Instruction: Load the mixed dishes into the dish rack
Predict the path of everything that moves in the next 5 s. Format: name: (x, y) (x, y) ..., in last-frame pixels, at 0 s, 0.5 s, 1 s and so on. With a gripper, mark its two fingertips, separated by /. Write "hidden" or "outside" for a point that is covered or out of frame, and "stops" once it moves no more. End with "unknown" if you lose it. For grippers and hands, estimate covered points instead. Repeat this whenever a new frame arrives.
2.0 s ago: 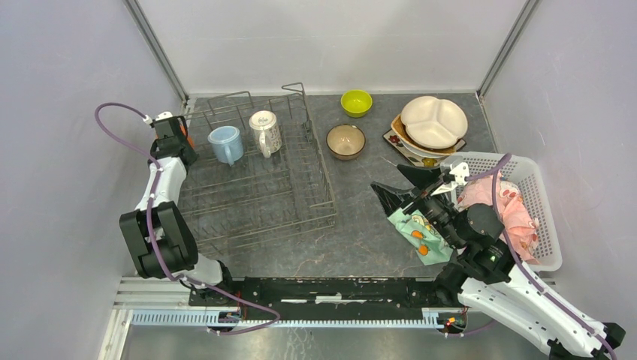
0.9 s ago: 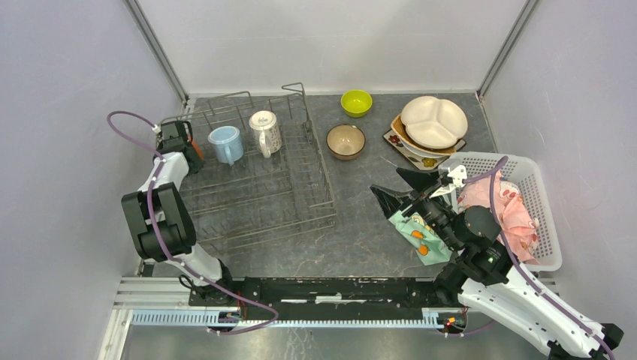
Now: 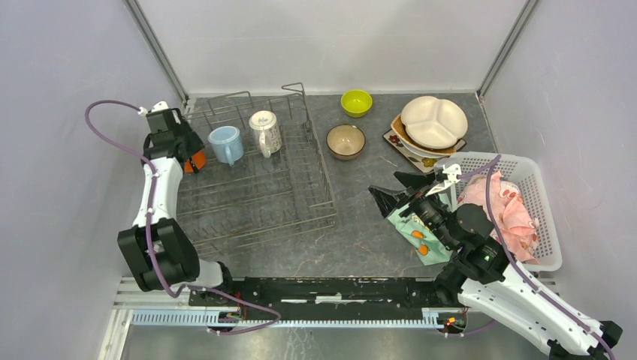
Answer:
robot's left gripper: (188, 151)/(200, 143) (216, 151)/(227, 145) (227, 160)/(232, 157) (227, 161)/(232, 159) (231, 170)/(240, 167) (220, 161)/(244, 152) (252, 169)/(275, 171) (241, 178)/(267, 178) (223, 176)/(252, 173) stops
robot's right gripper: (369, 185)/(393, 172) (367, 187)/(390, 174) (364, 187)/(388, 175) (361, 187)/(384, 177) (360, 187)/(383, 177) (361, 176)/(388, 171) (366, 149)/(391, 144) (358, 141)/(371, 137) (358, 145)/(370, 141) (348, 146)/(358, 137) (345, 154)/(350, 144)

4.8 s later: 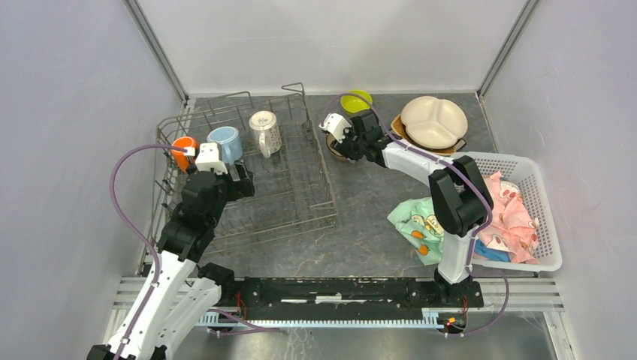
brown bowl: (345, 141) (344, 141) (344, 141) (344, 141) (350, 144) (359, 153) (364, 164) (365, 170) (365, 170) (366, 169) (371, 165)
robot's right gripper: (345, 154)/(351, 143) (347, 152)/(352, 143) (350, 152)/(356, 138) (349, 161)/(354, 147) (348, 159)/(350, 153) (353, 169)/(353, 169) (359, 186)/(361, 183) (363, 181)/(371, 175) (382, 172)/(396, 166) (381, 171)/(391, 168) (388, 163)/(388, 163)

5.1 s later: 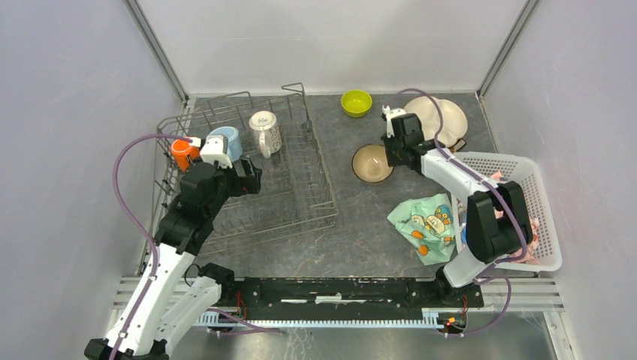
brown bowl: (372, 163) (353, 146) (334, 128) (301, 133) (287, 143) (275, 153) (273, 155) (270, 158) (264, 159) (259, 150) (251, 135)
robot's left gripper: (231, 170)/(259, 170) (260, 146)/(281, 159) (279, 142)/(291, 171) (267, 140)/(279, 173) (261, 156)/(270, 186) (269, 158)/(276, 184) (277, 165)/(281, 184) (283, 183)/(284, 184) (284, 174)/(284, 175) (276, 154)/(277, 154) (259, 123)/(260, 123)
robot's right gripper: (391, 158)/(391, 158) (383, 109)/(383, 109) (359, 115)/(359, 115) (317, 127)/(317, 127) (293, 144)/(293, 144) (290, 144)/(290, 144) (291, 144)/(291, 144) (286, 146)/(286, 146) (288, 133)/(296, 130) (308, 130)/(330, 125) (332, 144)/(354, 138)

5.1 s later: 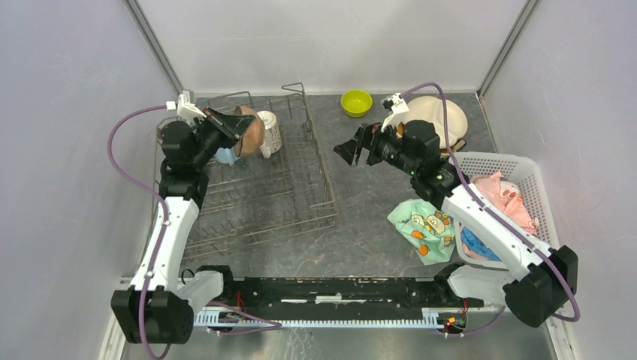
brown bowl: (249, 131) (268, 138) (287, 145) (292, 147) (294, 149) (298, 145) stops
robot's left gripper: (254, 117)/(254, 117) (265, 125)/(265, 124) (285, 129)/(285, 129) (289, 133)/(289, 132) (289, 134)/(289, 134) (288, 137)/(287, 134) (286, 137)/(286, 134) (293, 110)/(300, 108) (297, 132)/(304, 131) (298, 133)/(299, 132) (281, 136)/(281, 136)
robot's right gripper: (336, 147)/(358, 141) (344, 154)/(367, 147) (348, 154)/(372, 147) (351, 154)/(376, 146) (353, 155)/(378, 147) (353, 156)/(379, 148) (356, 156)/(382, 147) (358, 154)/(384, 146) stops

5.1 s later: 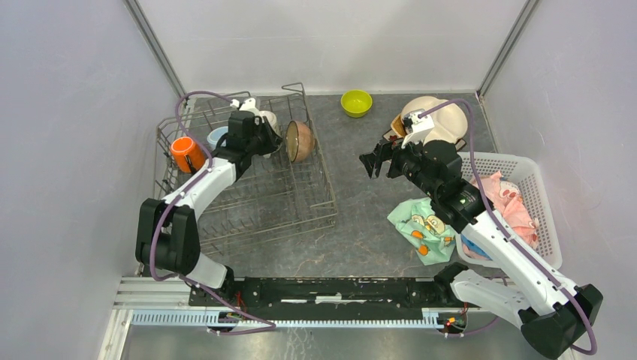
orange mug: (187, 154) (187, 154) (187, 154) (183, 158) (178, 160) (177, 160) (180, 162) (183, 164) (179, 166) (174, 167) (174, 167)
brown bowl: (301, 141) (301, 141) (301, 141) (293, 147) (290, 151) (290, 151) (293, 154) (296, 157) (293, 158) (288, 160) (289, 163)
wire dish rack: (248, 172) (248, 172) (248, 172) (240, 174) (236, 176) (235, 176) (238, 178) (242, 180) (238, 180) (232, 181) (232, 181)
light blue mug: (226, 144) (226, 144) (226, 144) (219, 147) (215, 149) (214, 149) (216, 151) (220, 153) (217, 155) stops
white patterned mug: (265, 132) (265, 132) (265, 132) (258, 135) (254, 135) (253, 135) (256, 137) (260, 140) (256, 142) (251, 142) (251, 142)
robot's left gripper: (280, 140)/(282, 140) (291, 131)/(298, 130) (304, 137)/(304, 137) (294, 142)/(294, 142) (289, 144)/(289, 144) (289, 145)/(289, 145) (289, 145)/(289, 145) (294, 150)/(294, 150) (293, 150)/(293, 150) (288, 155)/(288, 155) (288, 156)/(288, 156)
robot's right gripper: (361, 155)/(388, 147) (361, 155)/(388, 146) (362, 155)/(389, 146) (361, 155)/(388, 147) (356, 154)/(383, 147) (310, 133)/(332, 127) (294, 131)/(308, 126) (307, 143)/(317, 141) (325, 139)/(333, 139) (333, 130)/(347, 128) (296, 119)/(314, 116)

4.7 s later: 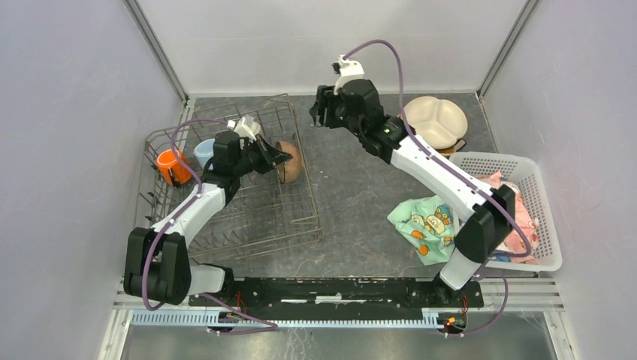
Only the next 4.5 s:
orange mug: (174, 167) (174, 167) (174, 167) (175, 167) (176, 166) (185, 160) stops
brown bowl: (289, 162) (289, 163) (289, 164) (290, 165) (291, 166) (300, 169) (305, 167) (303, 162) (298, 160) (298, 155)
light blue mug: (212, 155) (212, 155) (212, 155) (213, 155) (214, 155) (224, 153) (230, 152) (227, 152) hidden hidden
white patterned mug: (251, 142) (251, 142) (251, 142) (252, 143) (254, 143) (264, 144) stops
robot's left gripper: (288, 155)/(288, 155) (288, 157)/(288, 157) (288, 158)/(288, 158) (288, 159)/(288, 159) (290, 160)/(290, 160) (301, 163)/(301, 163) (306, 161)/(306, 161) (299, 155)/(299, 155) (287, 155)/(288, 154) (270, 157)/(272, 156)
robot's right gripper: (311, 111)/(329, 108) (287, 116)/(305, 113) (286, 109)/(291, 110) (280, 113)/(281, 113) (288, 116)/(289, 116) (303, 120)/(305, 120) (309, 121)/(312, 121) stops

